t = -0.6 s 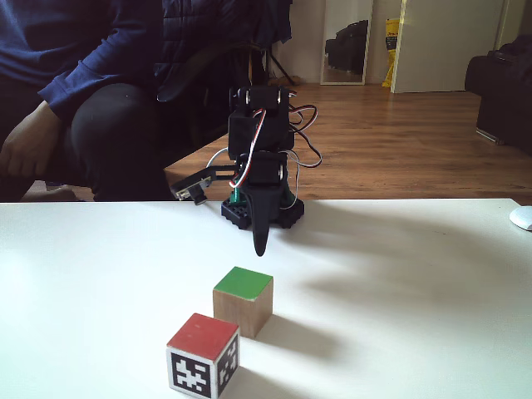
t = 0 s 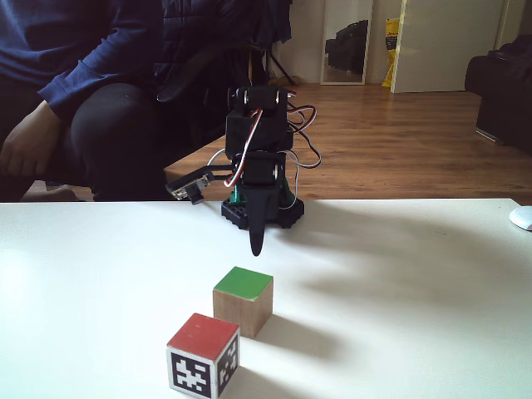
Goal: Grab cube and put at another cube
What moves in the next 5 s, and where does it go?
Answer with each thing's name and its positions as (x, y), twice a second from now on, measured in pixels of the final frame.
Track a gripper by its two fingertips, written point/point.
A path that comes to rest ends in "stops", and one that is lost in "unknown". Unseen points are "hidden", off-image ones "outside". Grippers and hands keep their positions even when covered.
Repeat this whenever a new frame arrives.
wooden cube with green top: (244, 301) (244, 301) (244, 301) (244, 301) (244, 301) (244, 301) (245, 302) (246, 303) (257, 278) (268, 261) (278, 258)
gripper: (257, 255)/(257, 255) (256, 249)/(256, 248) (282, 224)/(277, 215) (262, 242)/(247, 255) (259, 246)/(234, 261) (256, 274)/(226, 298) (255, 293)/(223, 320) (258, 305)/(234, 327) (258, 298)/(237, 316) (282, 254)/(262, 267) (294, 256)/(273, 272)

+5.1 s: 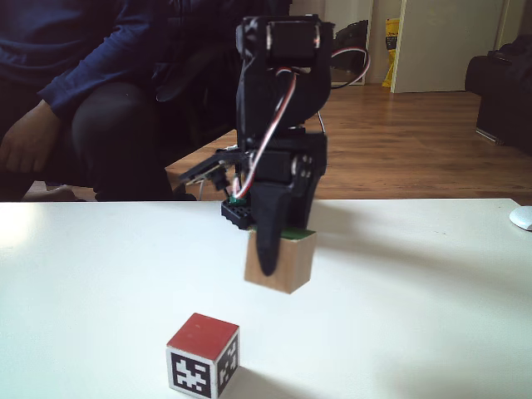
wooden cube with green top: (280, 257) (244, 269) (207, 282) (205, 299) (199, 311) (195, 317) (202, 314) stops
gripper: (293, 260)/(271, 276) (251, 265)/(220, 280) (226, 285)/(190, 302) (225, 301)/(189, 321) (223, 310)/(183, 335) (210, 307)/(148, 340) (238, 291)/(180, 328) (234, 228)/(165, 248) (278, 156)/(243, 137) (282, 178)/(273, 140) (284, 241)/(285, 229)

